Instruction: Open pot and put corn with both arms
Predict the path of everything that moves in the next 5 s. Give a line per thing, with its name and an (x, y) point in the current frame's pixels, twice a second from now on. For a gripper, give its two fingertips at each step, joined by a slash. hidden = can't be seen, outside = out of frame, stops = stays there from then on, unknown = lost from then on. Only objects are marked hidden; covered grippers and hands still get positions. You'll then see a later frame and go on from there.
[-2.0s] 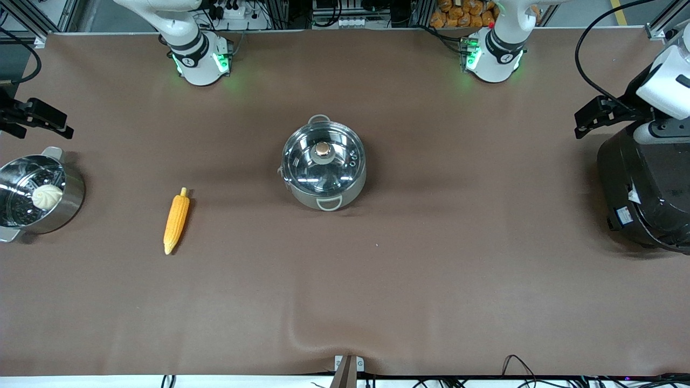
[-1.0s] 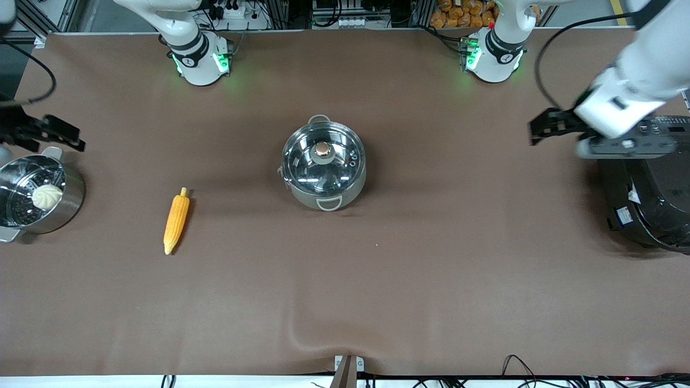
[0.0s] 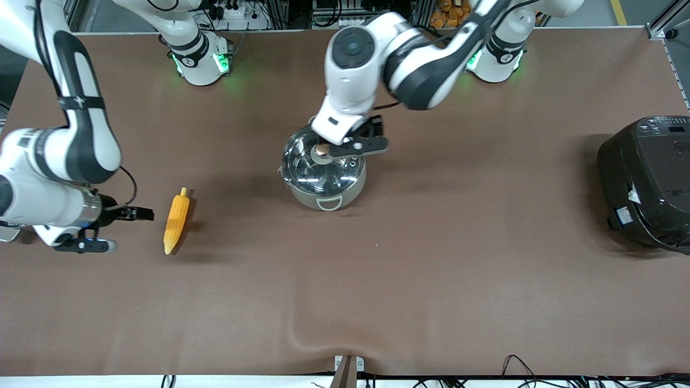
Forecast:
yellow corn cob: (176, 221) (176, 221) (176, 221) (176, 221) (177, 221) (192, 216) (223, 206) (269, 189) (305, 171) (317, 165) (319, 166)
glass pot lid with knob: (322, 156) (322, 156) (322, 156) (322, 156) (322, 156) (350, 160) (412, 167) (469, 178) (480, 187) stops
robot's left gripper: (331, 146)/(365, 141) (309, 150)/(340, 143) (307, 151)/(336, 145) (309, 152)/(336, 146) (314, 152)/(330, 149) (311, 151)/(328, 147) (377, 151)/(397, 147) (476, 170)/(495, 167) (477, 185)/(494, 181) (474, 190)/(488, 186) (480, 189)/(493, 185)
robot's right gripper: (120, 216)/(151, 217) (148, 220)/(177, 220) (151, 225)/(181, 223) (156, 224)/(184, 222) (163, 221)/(183, 220) (170, 219)/(183, 219) (198, 215)/(211, 213) (267, 189)/(279, 183) (297, 171)/(309, 164) (306, 165)/(317, 159) (304, 165)/(322, 158)

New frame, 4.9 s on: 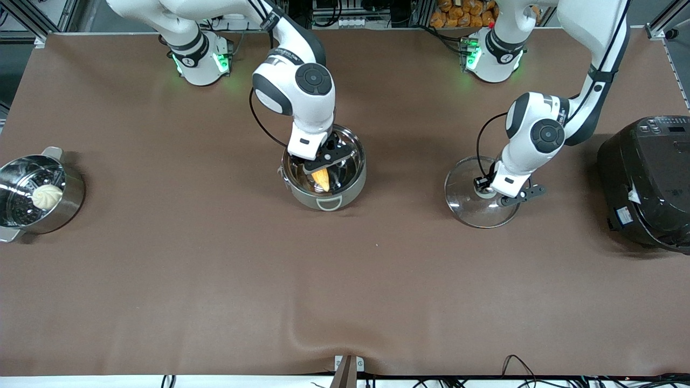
robot's left gripper: (479, 189)/(493, 185) (482, 188)/(495, 183) (486, 199)/(511, 189) (490, 208)/(518, 199) (488, 215)/(518, 205) (484, 214)/(516, 204) (505, 205)/(541, 194) (528, 183)/(568, 172) (576, 158)/(621, 150) (584, 151)/(630, 145) (576, 145)/(622, 141)
robot's right gripper: (305, 165)/(321, 159) (293, 163)/(322, 154) (250, 169)/(285, 166) (177, 175)/(217, 175) (97, 163)/(139, 161) (59, 130)/(105, 129) (45, 125)/(89, 121) (41, 125)/(84, 121) stops

